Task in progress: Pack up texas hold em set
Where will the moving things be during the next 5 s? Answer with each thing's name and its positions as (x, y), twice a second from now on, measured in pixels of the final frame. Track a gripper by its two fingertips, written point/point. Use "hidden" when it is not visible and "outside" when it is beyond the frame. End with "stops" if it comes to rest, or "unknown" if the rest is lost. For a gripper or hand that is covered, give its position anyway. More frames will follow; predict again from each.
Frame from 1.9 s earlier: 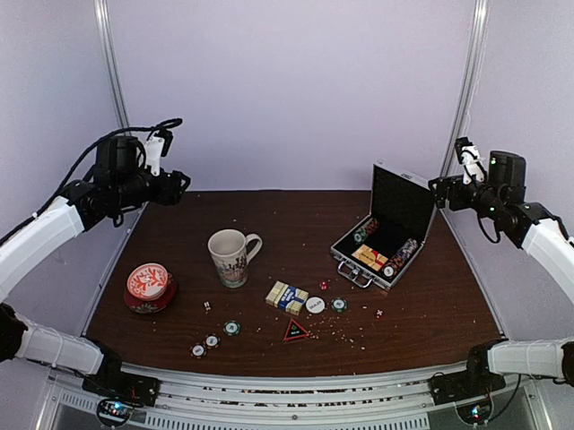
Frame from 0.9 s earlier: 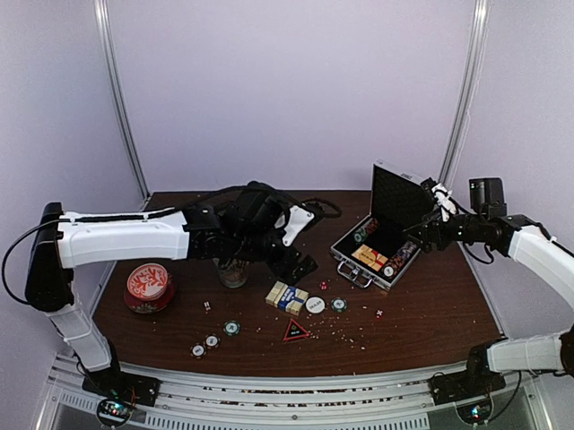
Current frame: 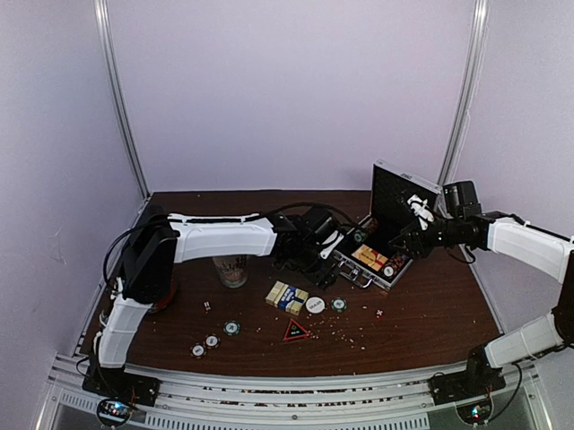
green poker chip stack: (339, 305) (339, 305) (339, 305) (339, 305) (342, 312) (344, 319) stops
robot's left gripper: (313, 266)/(333, 282) (319, 278)/(336, 290) (322, 287)/(338, 297) (329, 287)/(345, 297) (341, 297)/(355, 306) (343, 306)/(355, 315) (330, 282)/(348, 295) (312, 220)/(332, 227) (319, 239)/(338, 246) (323, 231)/(343, 240) (280, 173)/(305, 182)
robot's right gripper: (389, 245)/(401, 233) (390, 245)/(400, 234) (390, 245)/(401, 234) (391, 246)/(401, 235) (391, 246)/(401, 235) (391, 244)/(402, 234) (408, 115)/(428, 115) (407, 91)/(426, 104) (409, 96)/(421, 114) (409, 135)/(423, 142) (357, 228)/(366, 221)

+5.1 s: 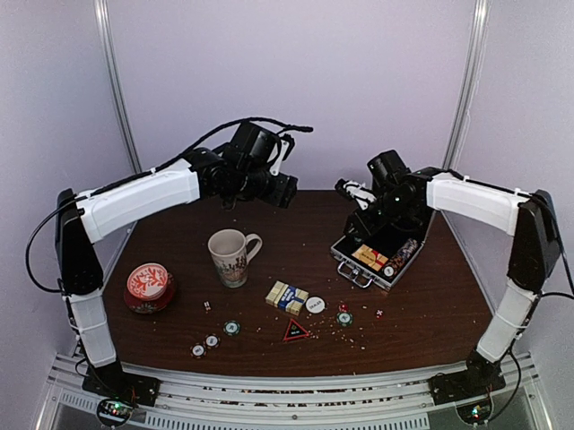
aluminum poker case: (387, 229) (385, 229) (377, 230) (368, 231) (356, 234) (347, 238) stops
robot's left gripper: (271, 183)/(295, 193) (259, 200)/(284, 210) (259, 207)/(283, 217) (260, 208)/(285, 217) (260, 209)/(284, 218) (261, 209)/(285, 219) (262, 211)/(287, 222) (262, 213)/(286, 223) (261, 217)/(285, 228) (262, 216)/(286, 229) (271, 254)/(290, 274)
robot's right gripper: (346, 233)/(354, 227) (339, 249)/(346, 243) (336, 256)/(340, 253) (330, 263)/(332, 260) (314, 281)/(315, 278) (320, 292)/(320, 289) (327, 292)/(326, 279) (351, 225)/(354, 220) (353, 202)/(357, 198) (358, 218)/(364, 208) (370, 250)/(376, 237)

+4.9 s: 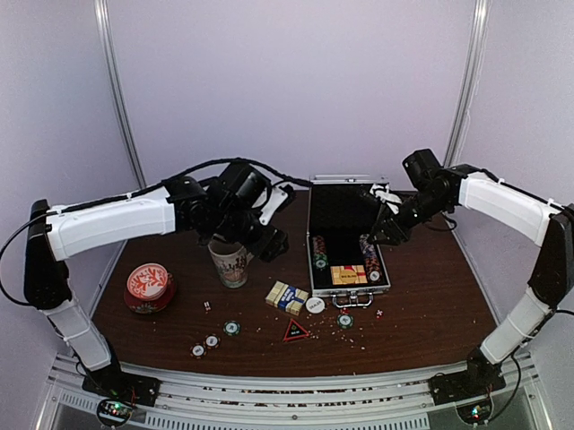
blue and yellow card deck: (287, 297) (287, 297) (287, 297) (287, 297) (287, 297) (287, 298) (298, 291) (332, 268) (350, 252) stops
robot's left gripper: (267, 234)/(287, 250) (228, 213)/(254, 231) (207, 180)/(234, 192) (201, 178)/(228, 189) stops
robot's right gripper: (369, 241)/(374, 230) (333, 277)/(340, 253) (276, 297)/(288, 273) (277, 301)/(294, 271) (280, 305)/(295, 278) (281, 309)/(293, 288) (288, 309)/(294, 288) (333, 288)/(332, 264) (351, 258)/(351, 236) (349, 256)/(347, 234) (348, 254)/(346, 234)

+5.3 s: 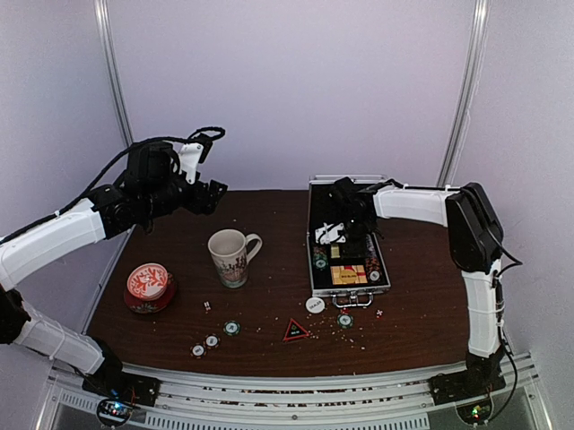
red and black triangular all-in marker: (295, 331) (295, 331) (295, 331) (295, 331) (295, 331) (295, 331) (295, 331) (295, 332) (298, 321) (317, 285) (346, 247)
robot's left gripper: (199, 176)/(225, 189) (199, 176)/(225, 189) (199, 176)/(225, 189) (220, 192)/(244, 211) (222, 197)/(245, 217) (219, 192)/(243, 212) (219, 192)/(242, 212) (219, 193)/(243, 212) (219, 193)/(243, 212) (219, 194)/(242, 214) (220, 197)/(243, 217)
robot's right gripper: (348, 257)/(346, 237) (350, 258)/(348, 234) (357, 250)/(357, 227) (342, 300)/(338, 269) (306, 334)/(296, 302) (299, 341)/(290, 314) (297, 341)/(290, 319) (297, 342)/(290, 319) (298, 340)/(292, 319) (331, 278)/(331, 258) (346, 256)/(346, 238)

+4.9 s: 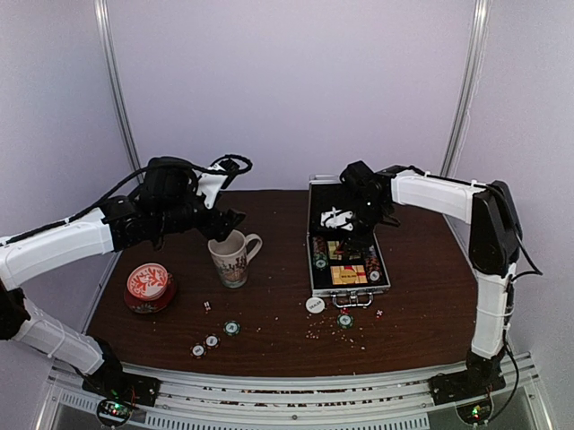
white dealer button: (315, 305) (315, 305) (315, 305) (315, 305) (315, 305) (315, 305) (315, 305) hidden hidden hidden (308, 318)
robot's left gripper: (220, 197)/(243, 217) (220, 197)/(243, 217) (220, 197)/(243, 217) (221, 200)/(244, 220) (226, 202)/(248, 222) (283, 258)/(301, 283) (297, 295)/(315, 317) (311, 294)/(328, 312) (310, 296)/(323, 309) (306, 304)/(317, 315) (300, 293)/(318, 312)
robot's right gripper: (346, 255)/(346, 236) (350, 255)/(348, 236) (347, 254)/(344, 235) (345, 256)/(343, 233) (349, 265)/(348, 241) (362, 286)/(366, 262) (371, 265)/(382, 243) (373, 266)/(385, 245) (373, 269)/(384, 247) (372, 270)/(383, 248) (369, 276)/(379, 253)

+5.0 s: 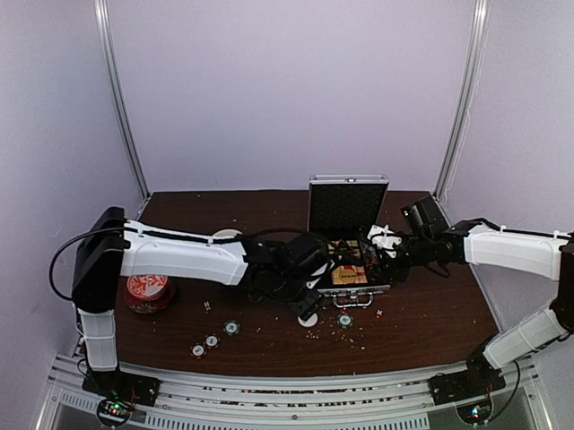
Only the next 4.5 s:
white dealer button: (308, 318) (308, 318) (308, 318) (308, 318) (308, 318) (308, 319) (308, 319) (312, 309) (327, 279) (341, 249)
robot's left gripper: (300, 287)/(318, 307) (259, 176)/(288, 193) (219, 174)/(252, 190) (219, 171)/(251, 186) (222, 173)/(253, 188) (223, 173)/(254, 189) (224, 174)/(255, 190) (225, 175)/(256, 191) stops
robot's right gripper: (368, 276)/(378, 253) (325, 288)/(326, 262) (314, 326)/(307, 300) (313, 330)/(305, 306) (312, 331)/(305, 309) (312, 330)/(307, 310) (310, 329)/(306, 311) (311, 327)/(308, 312) (330, 290)/(329, 275) (344, 245)/(347, 232)

